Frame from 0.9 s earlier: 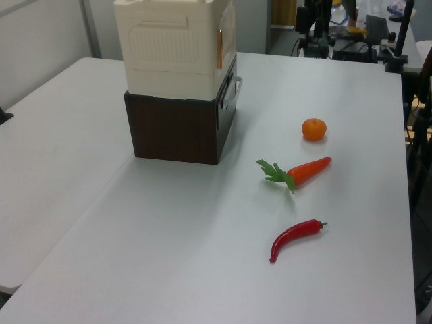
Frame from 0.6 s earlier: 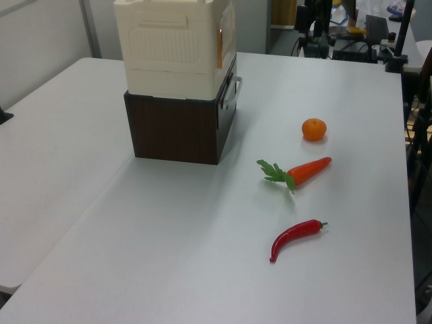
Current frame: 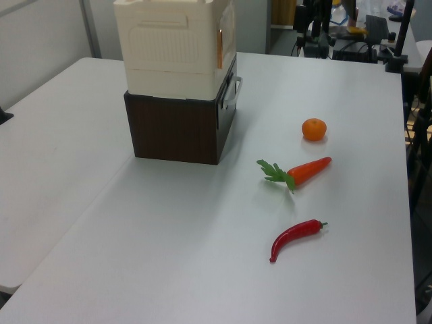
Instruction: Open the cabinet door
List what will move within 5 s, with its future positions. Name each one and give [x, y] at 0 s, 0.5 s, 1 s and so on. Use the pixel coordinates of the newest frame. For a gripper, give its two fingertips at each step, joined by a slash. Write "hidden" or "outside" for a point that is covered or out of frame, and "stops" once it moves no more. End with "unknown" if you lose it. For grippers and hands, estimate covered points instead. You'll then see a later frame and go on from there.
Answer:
cream cabinet door with copper handle: [227, 30] [227, 30] [227, 30] [227, 30] [227, 30] [227, 30] [227, 30] [237, 30] [259, 28] [273, 23] [277, 18]
gripper: [313, 37]/[300, 46] [312, 37]/[299, 46] [307, 40]/[299, 47] [272, 28]/[267, 35] [230, 38]/[225, 45] [220, 44]/[218, 47] [219, 44]/[218, 46] [241, 44]/[241, 46] [286, 35]/[286, 40] [320, 28]/[319, 36] [344, 16]/[340, 26]

